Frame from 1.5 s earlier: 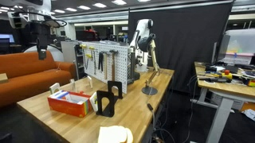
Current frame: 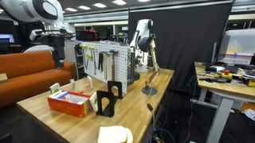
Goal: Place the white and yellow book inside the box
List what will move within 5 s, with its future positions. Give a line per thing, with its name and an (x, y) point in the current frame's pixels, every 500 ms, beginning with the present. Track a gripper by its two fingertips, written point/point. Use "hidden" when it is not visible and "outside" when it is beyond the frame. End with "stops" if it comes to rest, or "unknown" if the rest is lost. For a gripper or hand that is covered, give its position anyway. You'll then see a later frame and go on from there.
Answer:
black robot gripper: (58, 68)/(62, 67) (62, 70)/(67, 69) (69, 75)/(75, 73) (76, 80)/(83, 79) (83, 85)/(91, 84) (88, 89)/(96, 88) (89, 91)/(98, 89) (90, 92)/(99, 91) (92, 94)/(99, 92) (94, 95)/(99, 94) (96, 97)/(98, 96)

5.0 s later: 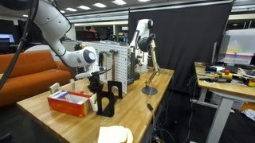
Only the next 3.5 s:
white and yellow book: (94, 102) (98, 97) (102, 84) (93, 79) (78, 86) (77, 96) (79, 100) (79, 102)
black robot gripper: (96, 97)/(98, 96) (100, 93)/(102, 92) (103, 80)/(105, 80) (94, 75)/(96, 74) (79, 82)/(81, 81) (79, 90)/(81, 90) (79, 92)/(83, 91) (78, 91)/(84, 90)

